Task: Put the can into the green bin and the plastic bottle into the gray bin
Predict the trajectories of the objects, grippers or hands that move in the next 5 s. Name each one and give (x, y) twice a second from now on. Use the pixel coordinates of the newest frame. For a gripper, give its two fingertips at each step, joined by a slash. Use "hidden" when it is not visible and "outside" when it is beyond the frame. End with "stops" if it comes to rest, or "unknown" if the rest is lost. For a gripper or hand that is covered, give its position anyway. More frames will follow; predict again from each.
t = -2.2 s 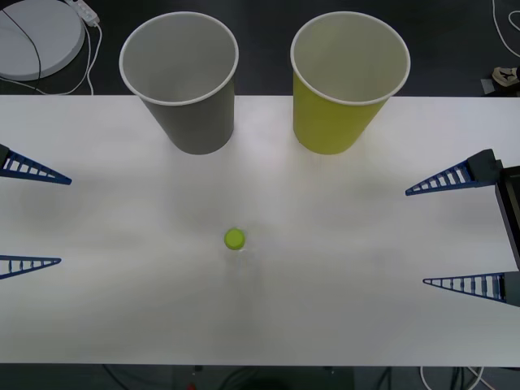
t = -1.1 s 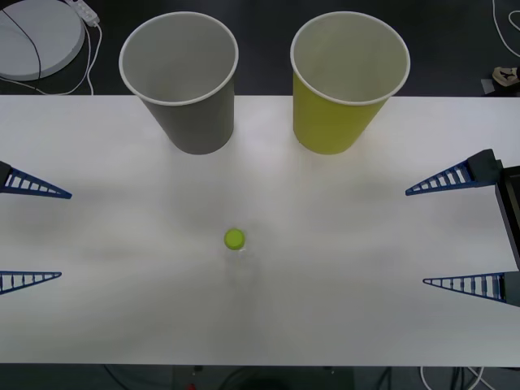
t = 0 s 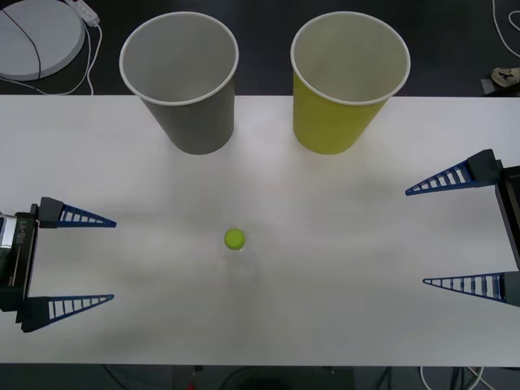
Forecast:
robot's left gripper: (111, 294)/(115, 227) (134, 294)/(136, 229) (160, 295)/(159, 232) (179, 290)/(174, 230) (205, 289)/(197, 230) (225, 286)/(217, 227) (238, 283)/(228, 225) (245, 276)/(234, 218) (256, 273)/(244, 216) (264, 270)/(252, 214) (263, 259)/(256, 227)

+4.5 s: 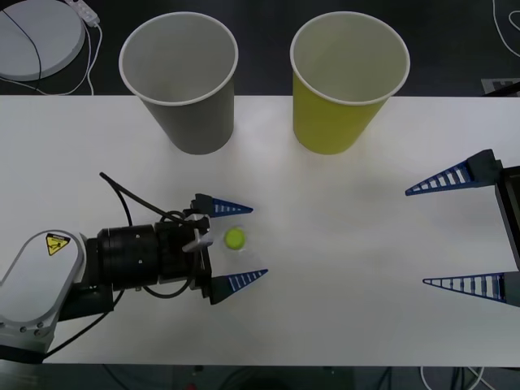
clear plastic bottle with green cap: (239, 254) (239, 252) (239, 250) (234, 247) (225, 241) (212, 234) (199, 227) (178, 215) (154, 203) (115, 185) (86, 167)
robot's left gripper: (265, 270)/(252, 214) (262, 258)/(256, 229) (262, 250)/(260, 241) (259, 246)/(257, 237) (254, 245)/(252, 236) (246, 232)/(244, 223) (228, 217)/(223, 208) (203, 202)/(198, 195) (181, 188)/(176, 181) (143, 167)/(137, 160) (117, 153)/(110, 146)

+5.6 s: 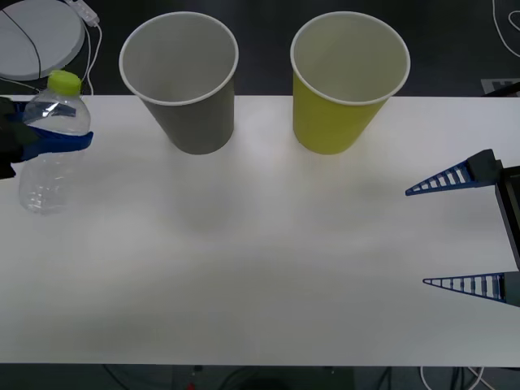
clear plastic bottle with green cap: (53, 146) (34, 110) (19, 74) (29, 42) (52, 21) (87, 6) (126, 0) (165, 0) (173, 29) (179, 60) (185, 92)
robot's left gripper: (89, 128)/(83, 121) (55, 89)/(50, 82) (55, 62)/(50, 55) (73, 35)/(69, 28) (93, 9)/(88, 3) outside outside outside outside (220, 2)/outside (220, 2)/outside

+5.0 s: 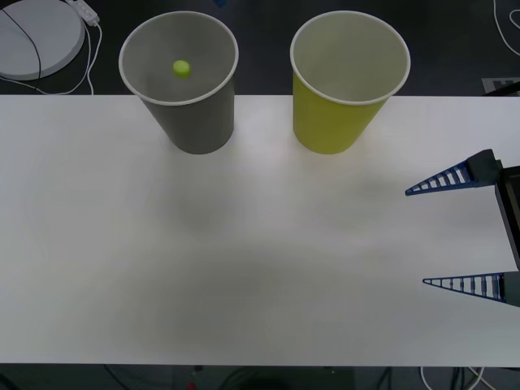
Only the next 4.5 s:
clear plastic bottle with green cap: (185, 92) (196, 97) (203, 102) stops
robot's left gripper: (220, 2)/outside (215, 14)/outside (184, 38)/outside (149, 64)/(133, 17) (124, 97)/(116, 49) (122, 138)/(116, 84) (125, 177)/(125, 118) (113, 204)/(117, 140) (97, 229)/(103, 159) (77, 244)/(87, 170)

